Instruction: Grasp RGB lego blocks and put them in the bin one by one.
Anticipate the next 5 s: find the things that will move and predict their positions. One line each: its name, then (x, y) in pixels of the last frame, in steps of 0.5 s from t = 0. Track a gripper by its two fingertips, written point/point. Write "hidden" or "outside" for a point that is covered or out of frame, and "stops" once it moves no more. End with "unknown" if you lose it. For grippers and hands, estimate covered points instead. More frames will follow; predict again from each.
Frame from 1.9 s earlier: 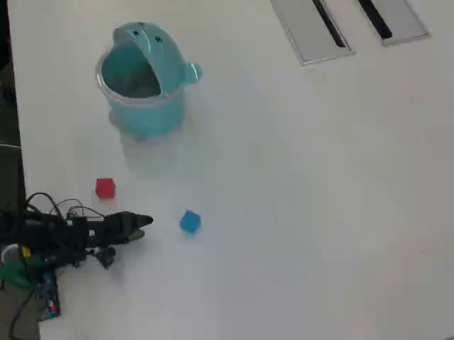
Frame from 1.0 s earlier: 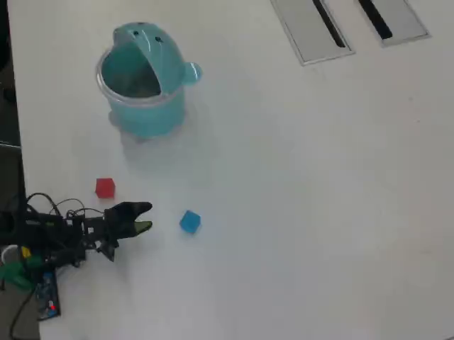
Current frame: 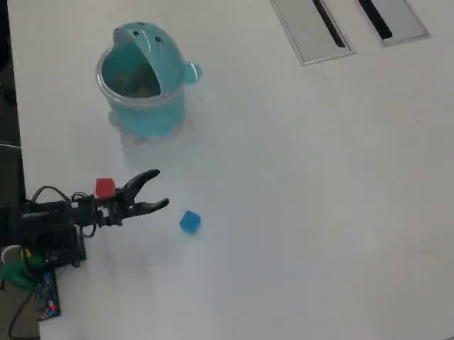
red block: (105, 188) (105, 188) (105, 188) (105, 188) (105, 188) (105, 188) (105, 188) (106, 188) (109, 186) (106, 163) (88, 106)
gripper: (163, 172)/(167, 192) (152, 160)/(158, 180) (112, 146)/(127, 155) (88, 164)/(104, 166) (84, 178)/(100, 177) (89, 183)/(104, 183) (94, 183)/(109, 184) (97, 185)/(112, 186) (103, 188)/(113, 189) (99, 165)/(109, 166) (79, 101)/(91, 103)

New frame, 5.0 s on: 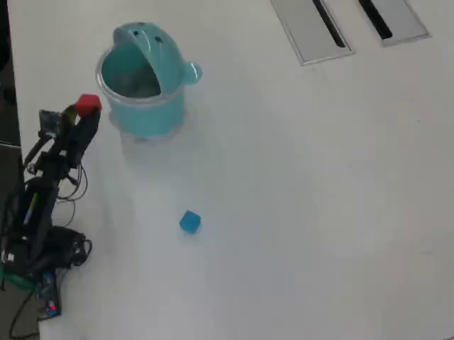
red block: (88, 106) (87, 83) (109, 68) hidden (133, 99) stops
gripper: (79, 101)/(91, 103) (79, 81)/(91, 82) (104, 65)/(115, 66) (121, 63)/(132, 65) (115, 59)/(127, 62) (115, 62)/(129, 66) (124, 68)/(139, 78) (145, 103)/(156, 118) (164, 143)/(169, 160) (174, 192)/(172, 213) (171, 233)/(164, 254)

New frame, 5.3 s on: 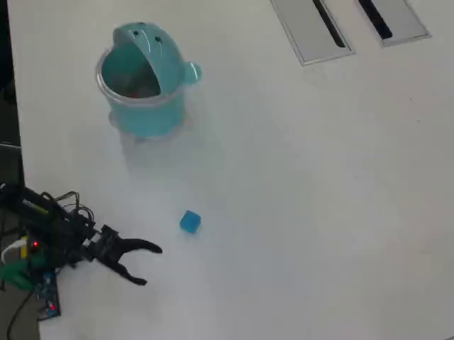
gripper: (163, 258)/(151, 277) (144, 288)/(128, 304) (132, 306)/(114, 321) outside outside outside outside outside outside outside outside

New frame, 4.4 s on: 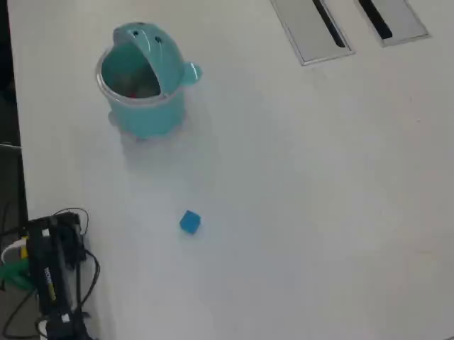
green block: hidden hidden (149, 339) (161, 301) (169, 250) (151, 191) (133, 132) (118, 83) (121, 72) hidden hidden
gripper: outside outside outside (176, 308)/(168, 320) (179, 237)/(176, 249) (168, 189)/(171, 197) (127, 127)/(133, 128) (108, 70)/(113, 66) (112, 68)/(117, 63) (108, 68)/(116, 61) (106, 69)/(113, 62)

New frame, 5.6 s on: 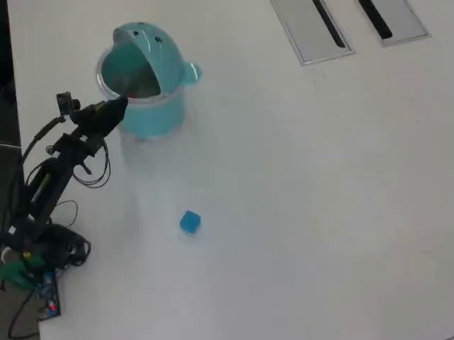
blue block: (190, 222) (190, 222) (190, 222) (190, 222) (190, 222) (190, 222) (190, 222) (190, 217) (189, 195) (173, 164) (146, 125)
gripper: (109, 99)/(122, 97) (130, 139)/(143, 141) (147, 159)/(159, 165) (167, 183)/(178, 192) (184, 199)/(194, 209) (178, 205)/(188, 215) (183, 211)/(193, 221) (190, 214)/(196, 221) (191, 188)/(197, 196) (172, 155)/(179, 162) (148, 124)/(157, 131)

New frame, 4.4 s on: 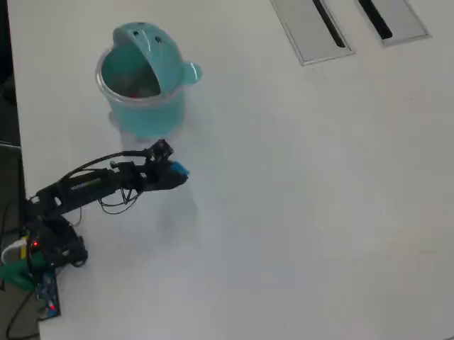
blue block: (178, 171) (152, 133) (125, 94) (99, 56) (133, 90) hidden hidden hidden hidden hidden hidden
gripper: (177, 163)/(183, 170) (152, 129)/(161, 137) (104, 85)/(116, 91) (92, 46)/(105, 49) (104, 56)/(119, 56) (102, 55)/(117, 56) (123, 63)/(138, 67) (137, 69)/(152, 81) (146, 83)/(160, 99) (143, 94)/(155, 112) (155, 120)/(163, 138)

